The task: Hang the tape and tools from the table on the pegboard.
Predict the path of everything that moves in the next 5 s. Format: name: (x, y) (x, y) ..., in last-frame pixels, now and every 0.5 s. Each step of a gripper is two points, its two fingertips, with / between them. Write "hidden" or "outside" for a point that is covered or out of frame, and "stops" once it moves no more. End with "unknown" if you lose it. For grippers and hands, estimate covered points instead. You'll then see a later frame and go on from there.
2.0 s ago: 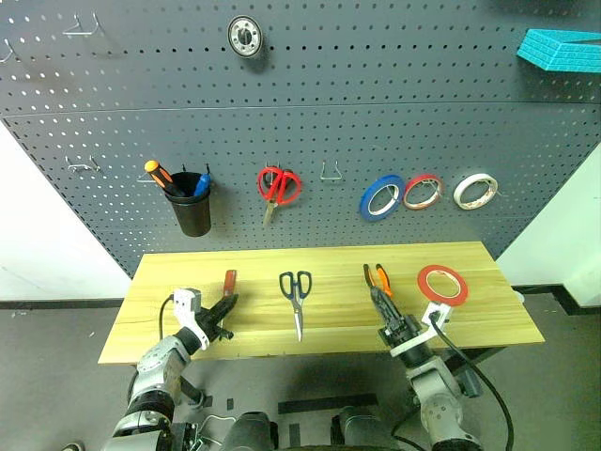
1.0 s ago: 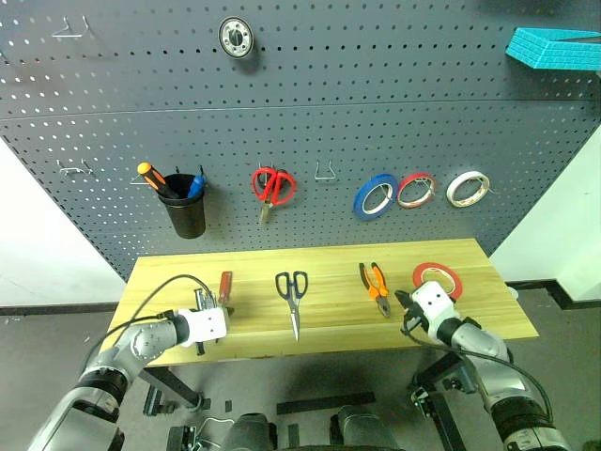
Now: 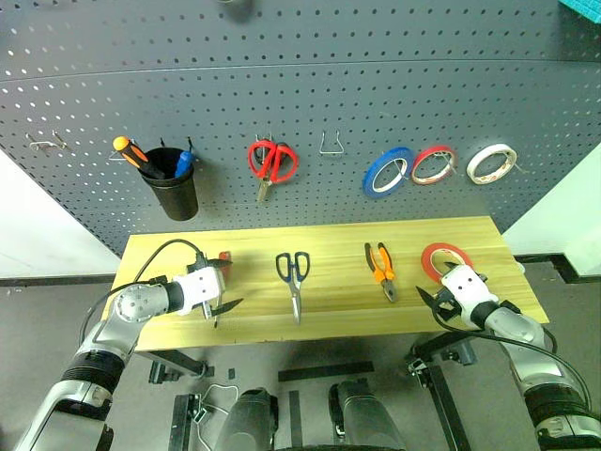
large red tape roll: (447, 264) (444, 254) (449, 254) (450, 254) (451, 250) (451, 247) (452, 247) (453, 247) (439, 245) (450, 242) (489, 227)
orange and black pliers: (381, 271) (378, 262) (381, 260) (381, 260) (382, 259) (382, 256) (383, 255) (383, 254) (387, 255) (394, 258) (397, 257)
blue-handled scissors: (294, 283) (289, 277) (291, 274) (291, 274) (291, 273) (290, 270) (290, 269) (290, 268) (293, 268) (299, 268) (302, 266)
left gripper: (233, 262)/(243, 299) (244, 259)/(254, 296) (244, 271)/(253, 309) (243, 274)/(252, 313) (241, 282)/(251, 322) (239, 284)/(248, 325) (231, 286)/(240, 327) (224, 288)/(231, 330) (219, 280)/(226, 324) (225, 268)/(233, 311) (237, 255)/(246, 295)
right gripper: (416, 287)/(446, 263) (405, 269)/(438, 250) (407, 255)/(437, 240) (418, 250)/(444, 237) (419, 258)/(445, 242) (421, 260)/(445, 242) (415, 257)/(441, 239) (409, 254)/(437, 237) (413, 250)/(424, 240) (425, 250)/(435, 242) (457, 241)/(470, 236)

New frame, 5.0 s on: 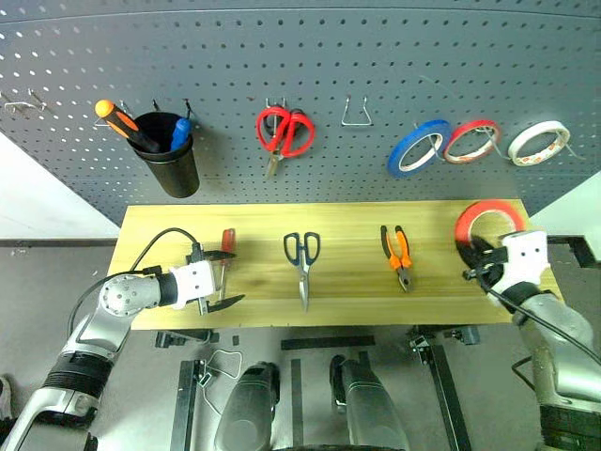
large red tape roll: (489, 227) (533, 176) (489, 141) (490, 143) (492, 145) (501, 145) (478, 148) (472, 151) (470, 150) (459, 146) (469, 140)
left gripper: (237, 255)/(246, 295) (239, 254)/(250, 293) (249, 230)/(268, 268) (264, 233)/(281, 273) (274, 233)/(290, 275) (275, 236)/(289, 278) (270, 225)/(286, 269) (267, 219)/(284, 260) (262, 224)/(281, 265) (252, 230)/(272, 266) (252, 243)/(273, 281)
right gripper: (457, 241)/(470, 236) (490, 184)/(510, 180) (450, 156)/(470, 150) (451, 157)/(470, 151) (452, 159)/(471, 154) (461, 157)/(480, 151) (444, 158)/(461, 153) (431, 162)/(465, 155) (413, 218)/(451, 206) (382, 206)/(419, 205) (375, 225)/(404, 216)

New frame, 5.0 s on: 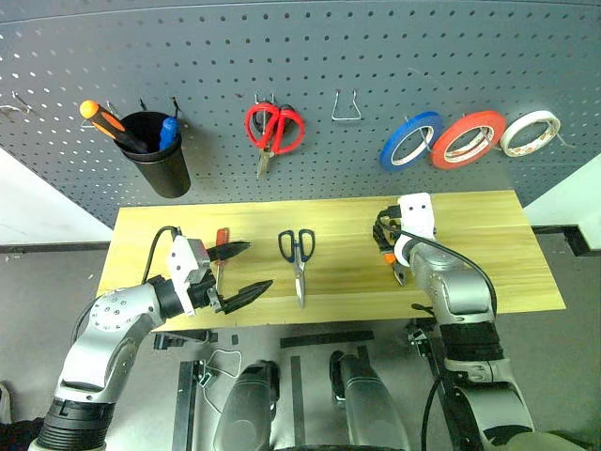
large red tape roll: (469, 140) (467, 133) (468, 132) (473, 126) (477, 125) (479, 124) (479, 124) (479, 124) (476, 123) stops
orange and black pliers: (392, 252) (389, 247) (389, 246) (390, 244) (389, 242) (383, 230) (376, 177) (365, 88) (338, 29) (343, 14) (343, 17)
left gripper: (252, 243)/(273, 281) (251, 249)/(273, 287) (251, 249)/(273, 287) (249, 252)/(272, 290) (246, 253)/(269, 291) (247, 246)/(270, 284) (245, 234)/(269, 269) (239, 212)/(266, 245) (239, 214)/(268, 247) (239, 218)/(268, 250) (239, 220)/(267, 253)
right gripper: (375, 225)/(404, 216) (377, 230)/(404, 224) (378, 230)/(403, 224) (377, 234)/(396, 225) (375, 230)/(393, 222) (368, 222)/(390, 211) (357, 179)/(389, 161) (341, 95)/(385, 68) (310, 25)/(359, 5) (309, 0)/(361, 0) (311, 3)/(362, 1)

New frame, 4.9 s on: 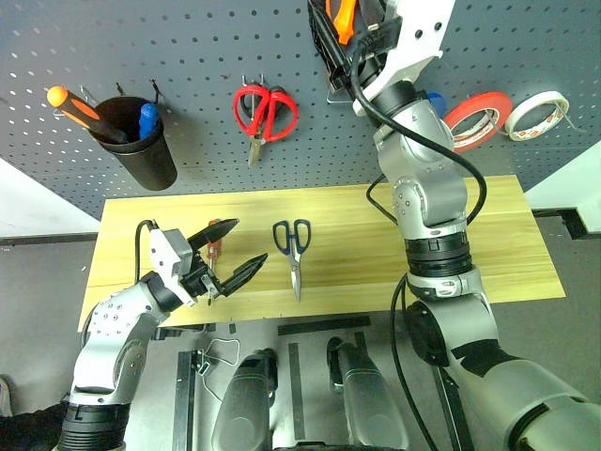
large red tape roll: (472, 123) (474, 124) (473, 123) (472, 123) (473, 123) (472, 121) (474, 123) (477, 125) (481, 127) (487, 130) (477, 128)
orange and black pliers: (342, 13) (350, 30) (359, 30) (364, 30) (360, 30) (353, 68) (358, 71) (375, 76) (379, 78) (385, 82) (375, 87)
left gripper: (239, 220)/(268, 253) (236, 221)/(265, 255) (235, 223)/(264, 257) (234, 225)/(263, 259) (232, 225)/(261, 260) (231, 226)/(260, 261) (237, 217)/(267, 253) (243, 213)/(271, 248) (245, 212)/(272, 247) stops
right gripper: (308, 0)/(360, 0) (323, 15)/(374, 3) (332, 12)/(383, 4) (338, 10)/(390, 5) (335, 9)/(386, 7) (323, 12)/(383, 8) (331, 27)/(393, 17) (356, 63)/(423, 50) (359, 70)/(425, 58) (365, 94)/(426, 75) (396, 143)/(452, 123)

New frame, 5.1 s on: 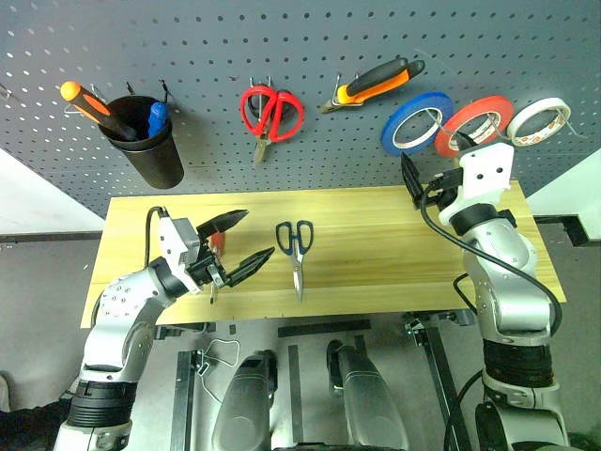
orange and black pliers: (372, 87) (377, 88) (374, 91) (374, 91) (374, 91) (374, 91) (367, 91) (366, 91) (369, 92) (378, 94) (384, 96)
left gripper: (249, 210)/(275, 247) (214, 237)/(246, 259) (269, 240)/(308, 249) (271, 246)/(309, 255) (272, 252)/(311, 262) (284, 258)/(322, 265) (279, 260)/(312, 264) (288, 262)/(301, 263) (291, 262)/(300, 263) (295, 262)/(303, 263) (298, 260)/(305, 261)
right gripper: (403, 152)/(458, 133) (355, 232)/(390, 201) (335, 240)/(367, 209) (333, 240)/(366, 209) (331, 240)/(365, 210) (332, 239)/(366, 210) (333, 238)/(369, 210) (334, 238)/(372, 210) (334, 275)/(366, 240) stops

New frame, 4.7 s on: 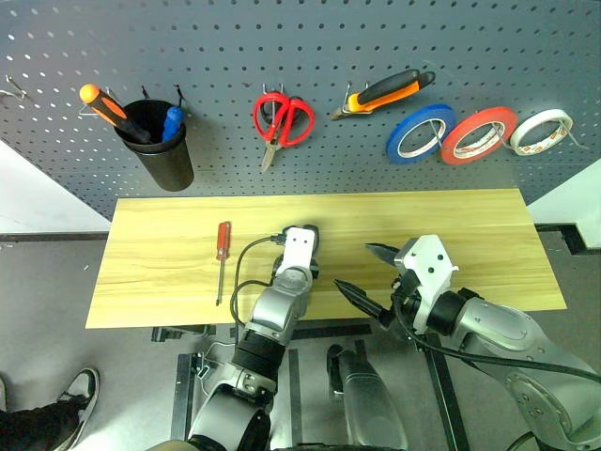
large red tape roll: (479, 135) (481, 137) (484, 138) (493, 138) (498, 137) (496, 136) (496, 136) (493, 135) (489, 134) stops
orange and black pliers: (382, 95) (385, 97) (387, 97) (395, 95) (399, 94) (398, 93) (398, 93) (395, 92) (390, 91) stops
blue-handled scissors: (300, 258) (303, 255) (306, 253) (310, 253) (311, 242) (308, 213) (284, 177) (275, 154) (288, 149) (284, 145) (281, 142)
left gripper: (297, 262)/(304, 263) (299, 259)/(306, 260) (301, 257)/(308, 259) (304, 257)/(311, 260) (304, 247)/(311, 250) (299, 220)/(305, 224) (274, 187)/(281, 191) (265, 165)/(273, 169) (279, 159)/(286, 163) (275, 156)/(283, 159) (272, 153)/(280, 156)
right gripper: (333, 279)/(364, 244) (333, 278)/(365, 244) (333, 278)/(365, 243) (333, 276)/(365, 240) (341, 270)/(374, 234) (362, 257)/(396, 221) (373, 251)/(407, 214) stops

